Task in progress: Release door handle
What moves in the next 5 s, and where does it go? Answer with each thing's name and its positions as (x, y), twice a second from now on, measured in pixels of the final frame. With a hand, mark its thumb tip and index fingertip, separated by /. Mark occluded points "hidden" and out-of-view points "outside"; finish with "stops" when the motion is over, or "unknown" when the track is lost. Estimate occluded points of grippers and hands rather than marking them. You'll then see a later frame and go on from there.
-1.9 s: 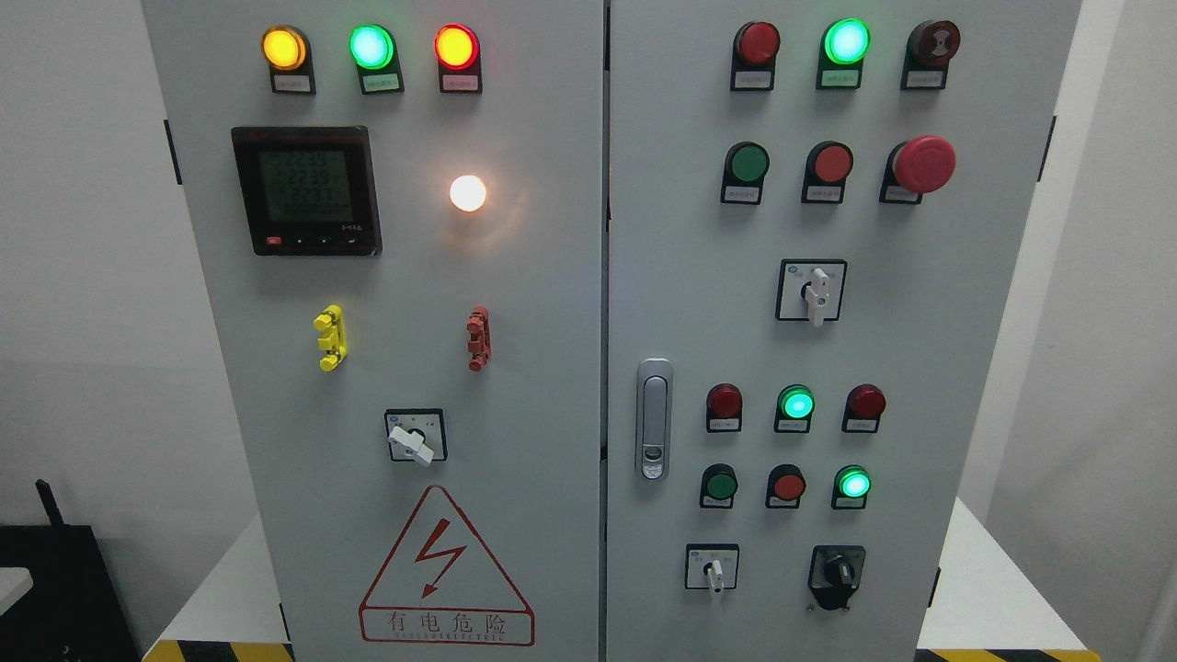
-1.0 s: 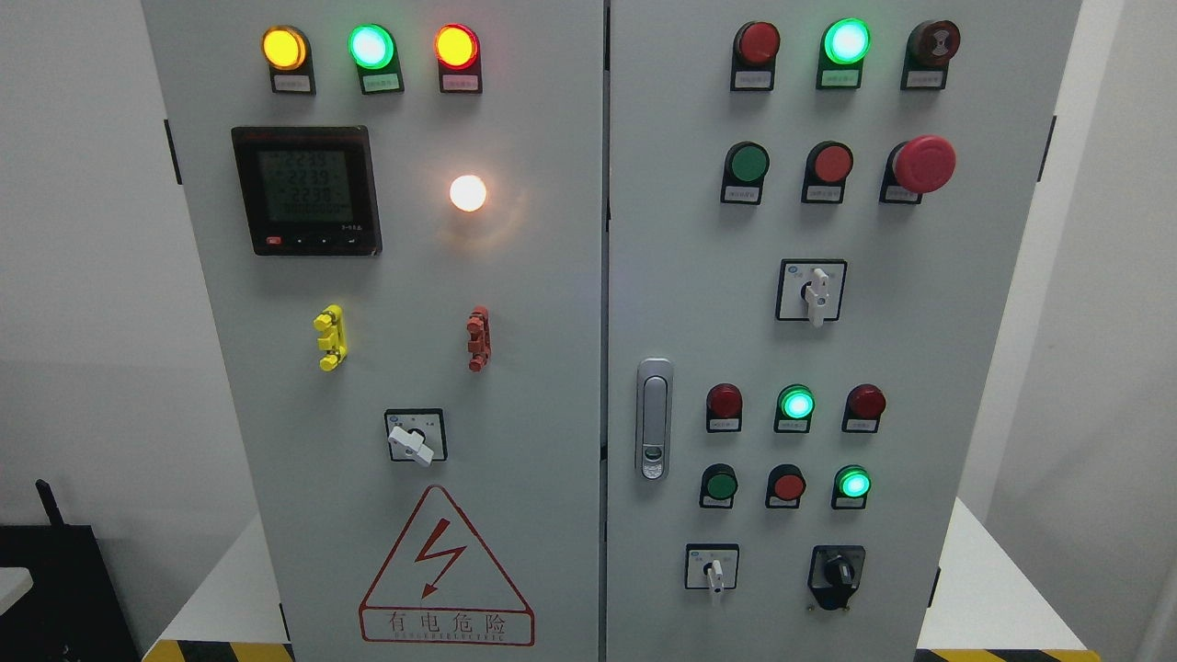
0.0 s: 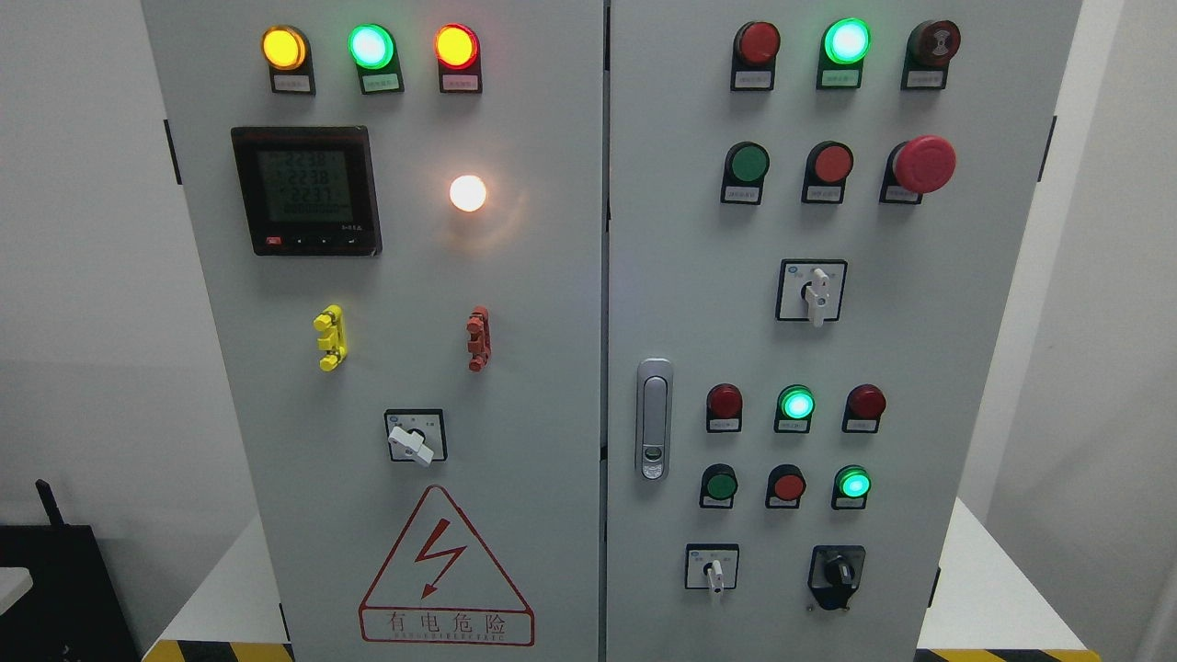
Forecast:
five-fingered robot hand: outside outside outside (665, 660)/(711, 608) (662, 660)/(710, 565) (649, 651)/(693, 535) (640, 633)/(680, 520) (640, 606)/(675, 495) (637, 591)/(671, 483) (636, 581)/(669, 477) (635, 577)/(667, 474)

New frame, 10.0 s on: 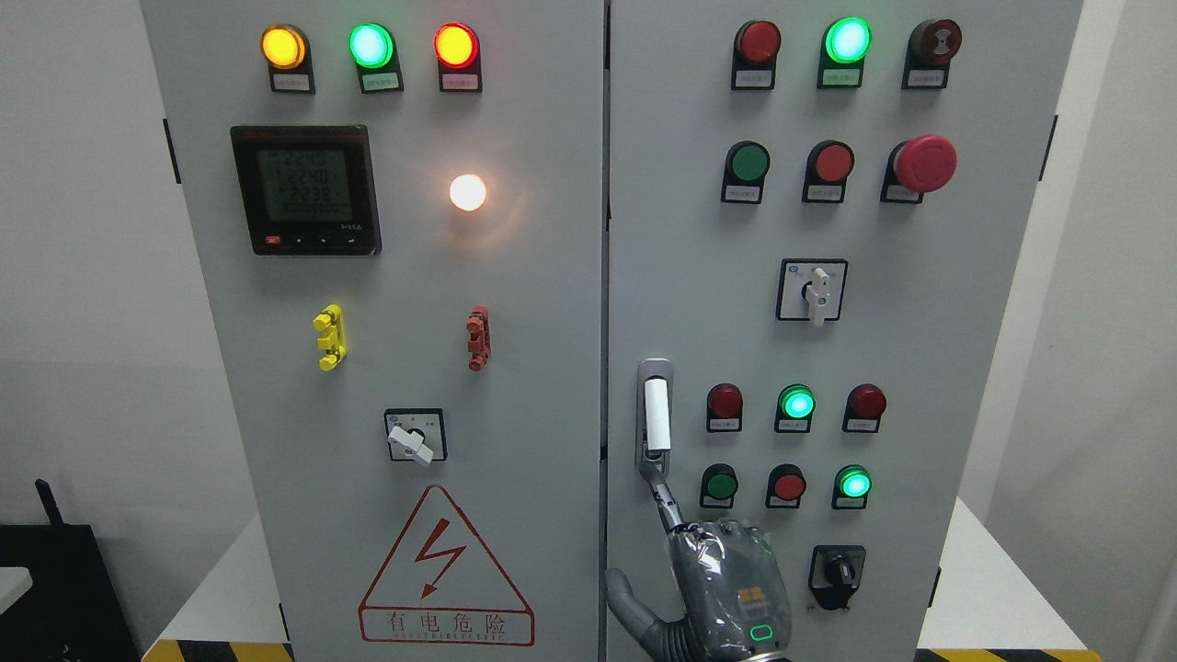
five-fingered robot hand: (614, 572)/(647, 467) (610, 588)/(642, 480) (608, 609)/(639, 497) (611, 629)/(646, 533) (618, 637)/(660, 586) (624, 646)/(674, 640) (633, 644)/(689, 652) (638, 637)/(698, 653) (637, 632)/(703, 654) (633, 629)/(706, 652) (625, 619)/(699, 635)

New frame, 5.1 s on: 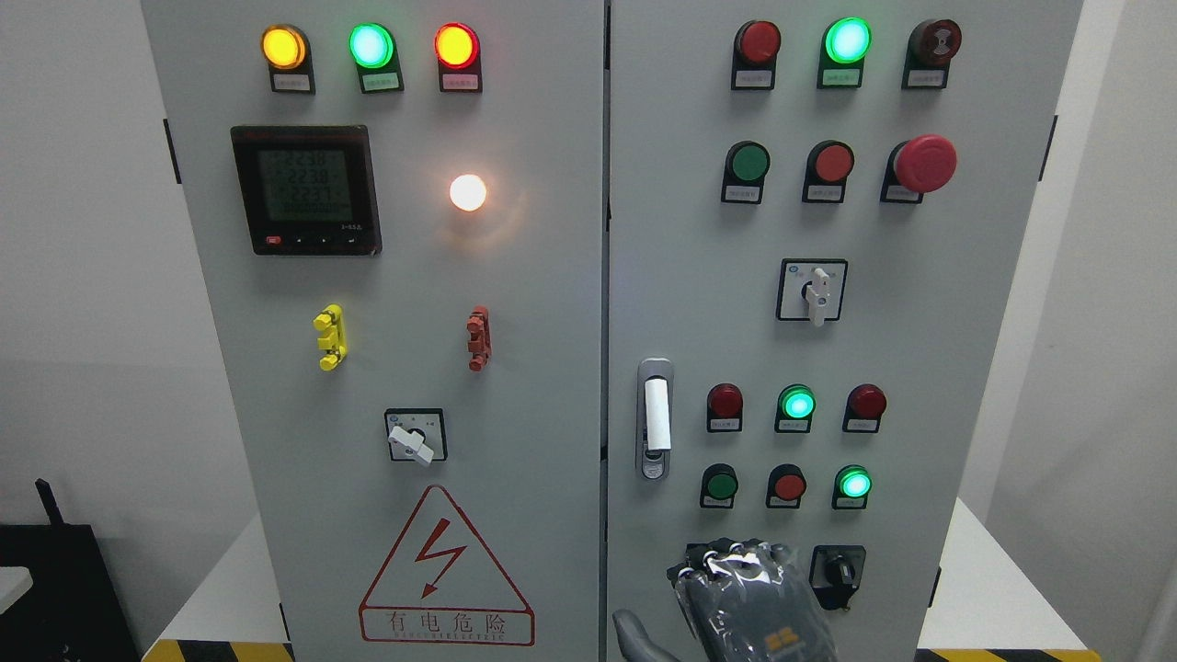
five-fingered robot hand: (623, 616)/(697, 631) (631, 583)/(704, 604) (640, 559)/(711, 582) (649, 530)/(717, 557) (652, 505)/(716, 534) (651, 488)/(712, 517) (647, 480)/(709, 507) (645, 472)/(707, 497) (641, 467)/(705, 490) stops

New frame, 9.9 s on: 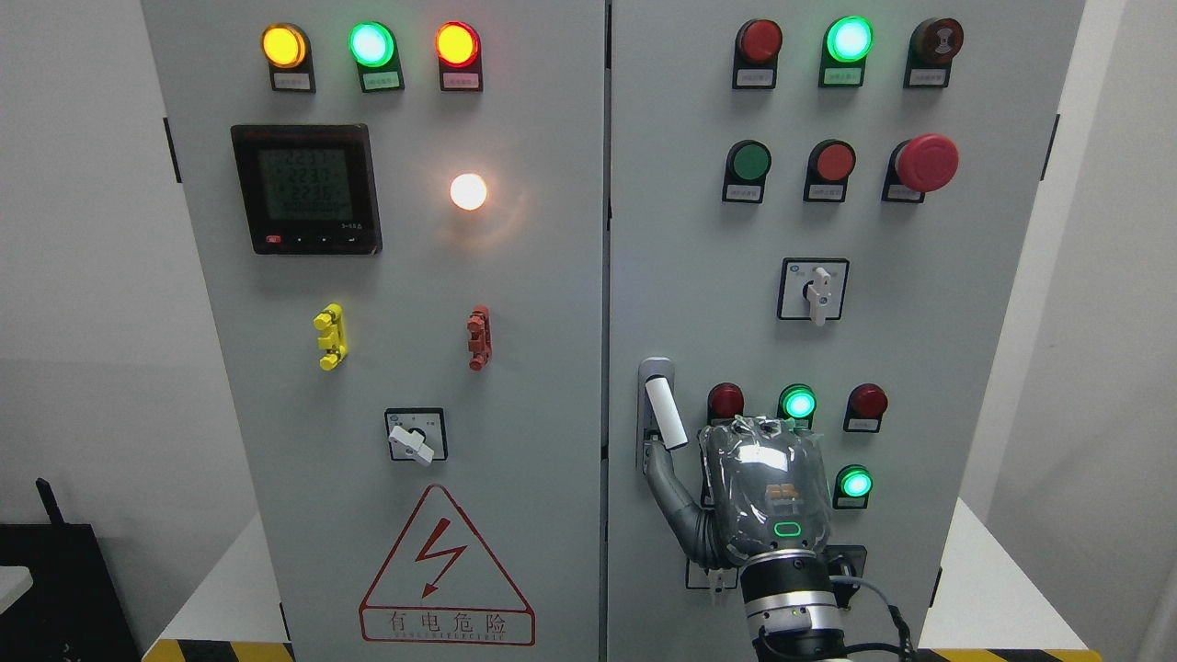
five-fingered robot hand: (653, 443)/(712, 474) (655, 443)/(713, 474) (660, 443)/(715, 474) (666, 441)/(717, 474) (669, 441)/(719, 474) (672, 441)/(722, 474) (675, 440)/(724, 473) (677, 436)/(725, 471) stops

